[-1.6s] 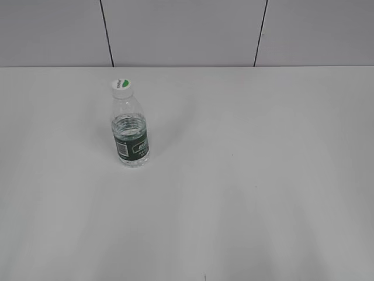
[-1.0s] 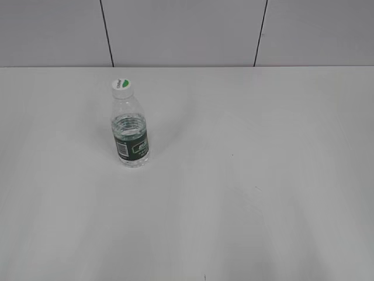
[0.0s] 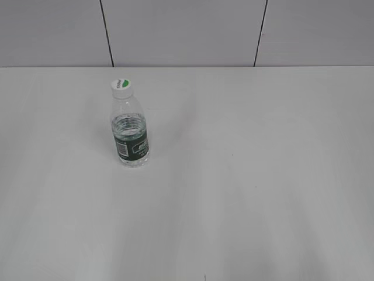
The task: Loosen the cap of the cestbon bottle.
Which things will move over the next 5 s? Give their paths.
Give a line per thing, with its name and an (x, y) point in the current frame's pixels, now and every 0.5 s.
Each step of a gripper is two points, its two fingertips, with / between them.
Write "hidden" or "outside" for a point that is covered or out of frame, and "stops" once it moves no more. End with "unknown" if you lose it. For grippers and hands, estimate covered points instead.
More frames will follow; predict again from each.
robot's left gripper: outside outside outside outside outside/(7, 9) outside/(21, 49) outside/(22, 78) (63, 113)/(80, 123) (104, 128)/(112, 144) (111, 138)/(117, 155) (102, 126)/(111, 137)

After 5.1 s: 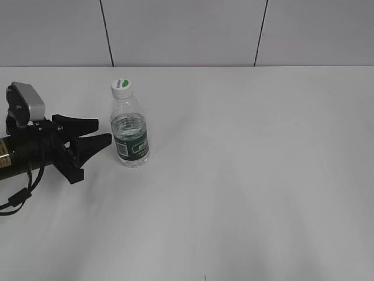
robot's left gripper: (102, 126)/(111, 137) (104, 128)/(118, 145) (113, 119)/(129, 133) (117, 141)/(133, 154) (124, 136)/(139, 150) (129, 123)/(145, 136) (129, 122)/(145, 135) (133, 114)/(150, 127) (136, 130)/(151, 142) (133, 128)/(150, 140) (134, 126)/(150, 138)

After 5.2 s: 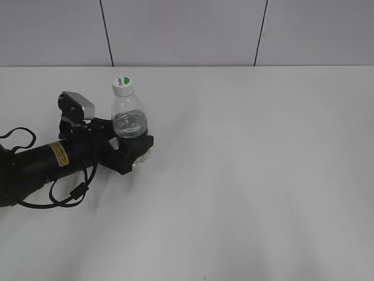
clear water bottle with green label: (131, 123) (134, 126) (137, 129) (159, 139) (185, 147) (184, 148) (184, 149) (183, 149) (183, 149) (183, 149) (183, 145)
robot's left gripper: (136, 127)/(151, 138) (138, 128)/(150, 137) (143, 132)/(154, 142) (170, 144)/(177, 160) (194, 154)/(202, 171) (193, 152)/(201, 168) (193, 152)/(201, 169) (193, 153)/(201, 170) (193, 153)/(201, 170) (193, 153)/(201, 170) (192, 149)/(201, 165)
robot's right gripper: outside outside outside outside outside outside outside outside outside (334, 58)/(365, 51) (326, 55)/(355, 45)

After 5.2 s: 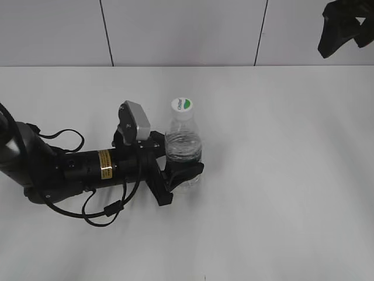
robot's right gripper: (326, 55)/(355, 45) (312, 58)/(341, 46) (300, 60)/(328, 48) (249, 69)/(274, 53) (208, 82)/(232, 63) (187, 73)/(221, 67) (167, 79)/(204, 75) (168, 88)/(204, 83) (163, 98)/(198, 93) (162, 99)/(196, 94) (162, 103)/(196, 97)

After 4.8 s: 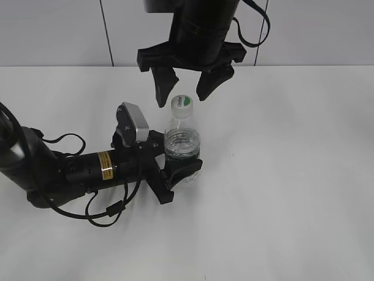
robot's right gripper: (162, 103)/(196, 97) (164, 103)/(194, 97) (162, 104)/(190, 98) (165, 104)/(194, 97) (167, 107)/(195, 99) (171, 106)/(190, 101) (172, 106)/(189, 101) (171, 107)/(186, 101) (172, 109)/(183, 100) (174, 111)/(180, 99) (175, 111)/(178, 98)

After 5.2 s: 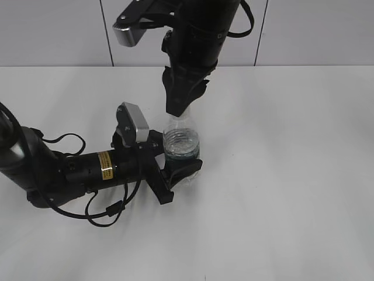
robot's right gripper: (175, 112)/(178, 98) (178, 111)/(180, 98) (182, 112)/(177, 97) (185, 111)/(175, 98) (187, 111)/(174, 98) (186, 111)/(173, 99) (182, 103)/(172, 80) (168, 72)/(191, 54) (164, 66)/(194, 60) (167, 86)/(200, 83) (163, 89)/(196, 88)

